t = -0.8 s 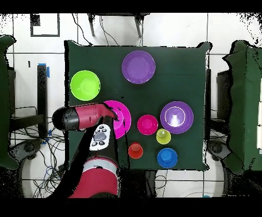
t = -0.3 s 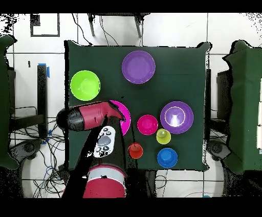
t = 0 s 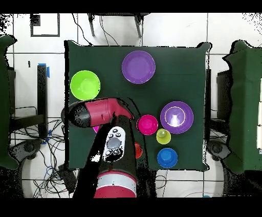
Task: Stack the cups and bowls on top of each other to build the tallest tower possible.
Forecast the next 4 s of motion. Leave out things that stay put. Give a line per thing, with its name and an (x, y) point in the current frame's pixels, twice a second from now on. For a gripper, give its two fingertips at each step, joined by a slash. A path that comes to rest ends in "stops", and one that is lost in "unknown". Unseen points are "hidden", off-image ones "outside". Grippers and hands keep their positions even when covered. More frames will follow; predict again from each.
gripper: (101, 104)/(109, 105) (98, 97)/(106, 98) (78, 104)/(86, 104) (61, 117)/(69, 116) (66, 127)/(73, 127) (73, 131)/(79, 130) (74, 129)/(81, 129) (68, 128)/(75, 128) (69, 123)/(76, 124)

